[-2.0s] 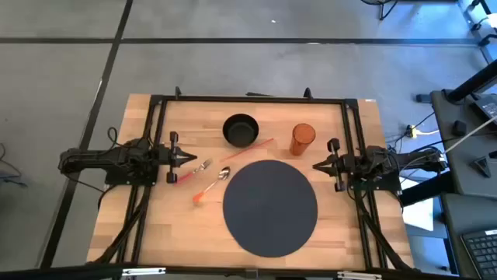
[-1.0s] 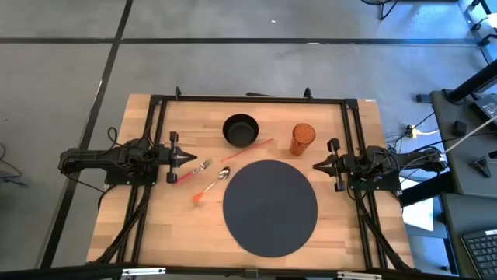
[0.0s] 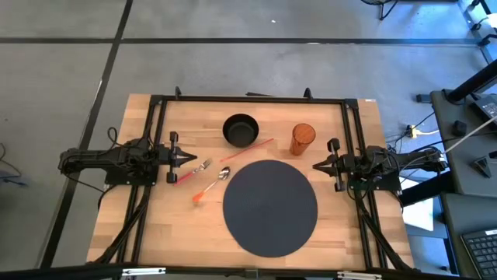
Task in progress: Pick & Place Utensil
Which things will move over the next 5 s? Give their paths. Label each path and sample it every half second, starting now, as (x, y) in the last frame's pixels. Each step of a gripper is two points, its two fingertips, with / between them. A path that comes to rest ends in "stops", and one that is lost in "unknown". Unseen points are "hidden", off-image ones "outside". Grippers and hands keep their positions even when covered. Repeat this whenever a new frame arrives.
robot's left gripper: (197, 157)/(197, 157) (197, 157)/(197, 157) (197, 157)/(197, 157) (197, 157)/(197, 157) (197, 157)/(197, 157) (197, 157)/(197, 157) (197, 157)/(197, 157) (197, 157)/(197, 157) (197, 157)/(197, 157) (193, 145)/(193, 146) (192, 137)/(192, 137)

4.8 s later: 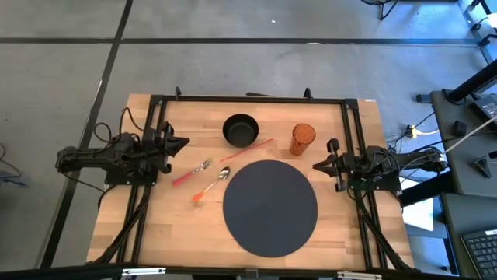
black bowl: (241, 131) (241, 131) (241, 131) (241, 131) (241, 131) (241, 131) (241, 130) (240, 129) (240, 130) (241, 141) (242, 152)
robot's left gripper: (189, 140)/(189, 140) (214, 127)/(214, 127) (233, 123)/(233, 123) (238, 141)/(239, 143) (240, 142)/(240, 151) (239, 143)/(239, 153) (239, 139)/(239, 149) (238, 144)/(238, 148) (237, 143)/(237, 144) (230, 142)/(230, 142) (231, 166)/(231, 167)

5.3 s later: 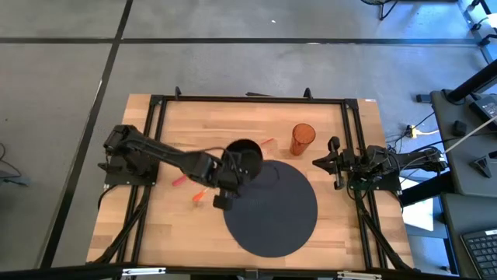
black bowl: (242, 159) (256, 184) (269, 197) (271, 200) stops
robot's left gripper: (239, 182)/(239, 182) (251, 204)/(251, 205) (259, 215)/(259, 215) (261, 218)/(261, 218) (261, 218)/(261, 218) (259, 221)/(258, 223) (265, 221)/(262, 226) (252, 199)/(252, 199) (232, 170)/(232, 170) (197, 152)/(197, 152) (190, 149)/(190, 149)

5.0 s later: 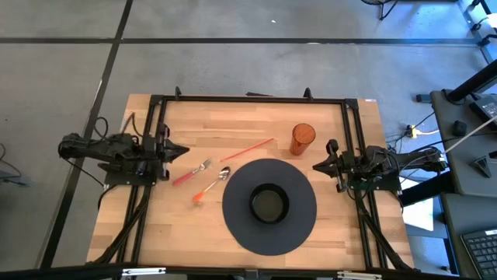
orange translucent cup: (302, 138) (302, 138) (302, 138) (302, 138) (302, 138) (302, 138) (302, 138) (302, 138) (303, 138) (308, 137) (314, 148)
robot's left gripper: (190, 149)/(190, 149) (196, 157)/(196, 157) (196, 149)/(196, 149) (196, 149)/(196, 149) (197, 150)/(197, 150) (198, 156)/(198, 156) stops
robot's right gripper: (314, 168)/(313, 167) (314, 167)/(313, 166) (314, 161)/(314, 161) (312, 137)/(312, 137) (298, 128)/(299, 124) (302, 140)/(304, 130) (302, 145)/(304, 133) (301, 147)/(303, 134) (300, 147)/(301, 139) (309, 142)/(309, 141) (319, 155)/(319, 154)

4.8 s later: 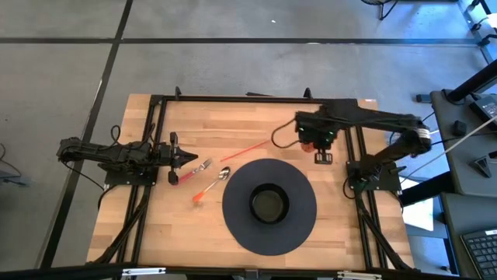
orange translucent cup: (311, 137) (318, 165) (315, 184) (308, 191) stops
robot's left gripper: (198, 156)/(198, 157) (198, 156)/(198, 157) (198, 156)/(198, 157) (198, 156)/(198, 157) (198, 157)/(198, 157) (198, 157)/(198, 157) (198, 157)/(198, 157) (198, 158)/(198, 158) (198, 157)/(198, 157) (197, 150)/(197, 150) (196, 145)/(196, 145)
robot's right gripper: (316, 145)/(316, 145) (321, 178)/(321, 178) (318, 199)/(317, 199) (307, 201)/(307, 201) (308, 203)/(307, 199) (311, 203)/(309, 197) (312, 206)/(310, 195) (324, 165)/(324, 152) (331, 161)/(331, 160) (326, 158)/(326, 158) (316, 149)/(316, 149)

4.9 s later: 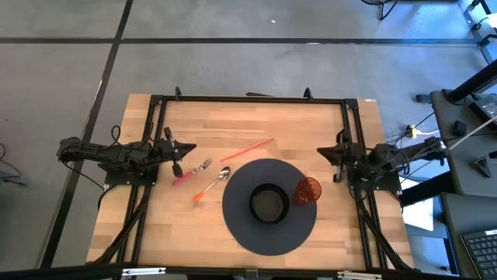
robot's left gripper: (196, 145)/(196, 145) (196, 141)/(196, 141) (195, 139)/(195, 139) (195, 139)/(195, 139) (195, 139)/(195, 139) (195, 139)/(195, 139) (195, 139)/(195, 139) (197, 145)/(197, 145) (216, 143)/(216, 143) (258, 144)/(258, 146) (257, 144)/(258, 153)

